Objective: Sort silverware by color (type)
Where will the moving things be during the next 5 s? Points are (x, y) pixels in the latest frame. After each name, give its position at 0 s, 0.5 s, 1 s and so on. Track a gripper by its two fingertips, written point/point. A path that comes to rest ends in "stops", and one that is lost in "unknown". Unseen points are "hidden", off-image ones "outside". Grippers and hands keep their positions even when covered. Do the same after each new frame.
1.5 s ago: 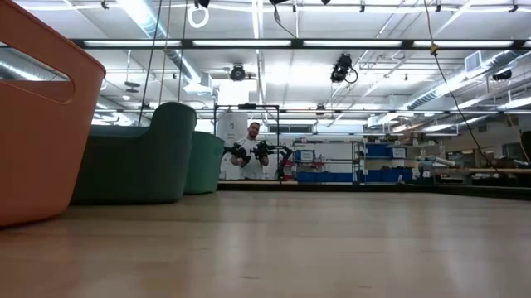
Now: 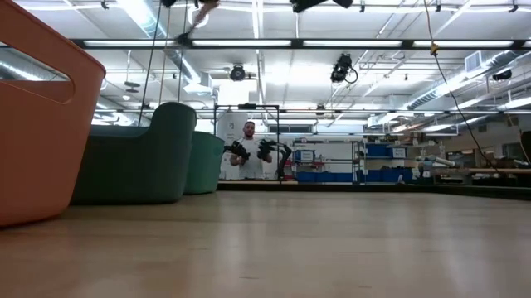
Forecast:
pink plastic utensil: (205, 10) (159, 66) (113, 122) hidden hidden hidden hidden hidden hidden hidden hidden
robot's left gripper: (220, 3)/outside (145, 60)/(144, 58) (86, 130)/(83, 129) (100, 130)/(99, 129) (102, 130)/(100, 125) (176, 37)/(178, 20) outside outside outside outside outside
robot's right gripper: (292, 4)/(296, 12) (359, 35)/(366, 43) (436, 42)/(445, 50) outside outside outside outside outside outside outside outside

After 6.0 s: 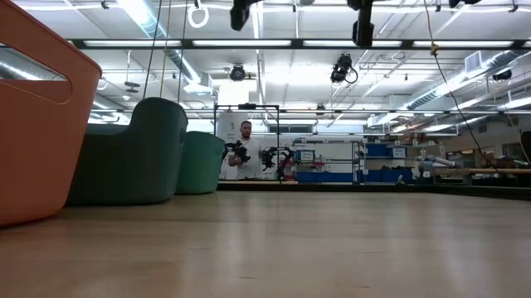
pale gray plastic utensil: (306, 1) (306, 2) (306, 3) (287, 18) (243, 51) (198, 84) hidden hidden hidden hidden hidden
robot's left gripper: outside outside outside outside (279, 19)/(279, 18) (202, 87)/(203, 87) (179, 121)/(180, 121) (191, 95)/(194, 94) (164, 28)/(168, 25) (132, 26)/(135, 21) (139, 71)/(142, 66)
robot's right gripper: outside outside outside (305, 2)/(305, 4) outside/(310, 9) (316, 12)/(316, 23) (321, 21)/(321, 31) (335, 24)/(333, 34) (364, 8)/(361, 17) (383, 19)/(381, 28) (389, 53)/(387, 61)

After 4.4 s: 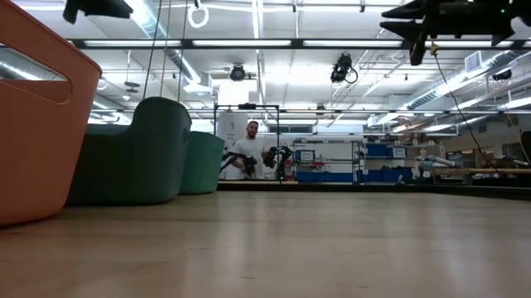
robot's left gripper: (135, 18)/(138, 13) (136, 65)/(139, 61) (147, 87)/(149, 83) (151, 97)/(152, 93) (147, 109)/(149, 105) (147, 110)/(149, 106) (148, 108)/(149, 104) (149, 103)/(148, 98) (149, 79)/(148, 74) stops
robot's right gripper: (380, 14)/(379, 23) (387, 48)/(385, 56) (396, 67)/(393, 75) (398, 73)/(394, 81) (397, 74)/(394, 83) (401, 63)/(397, 71) (419, 30)/(412, 39) outside/(440, 3) outside outside outside

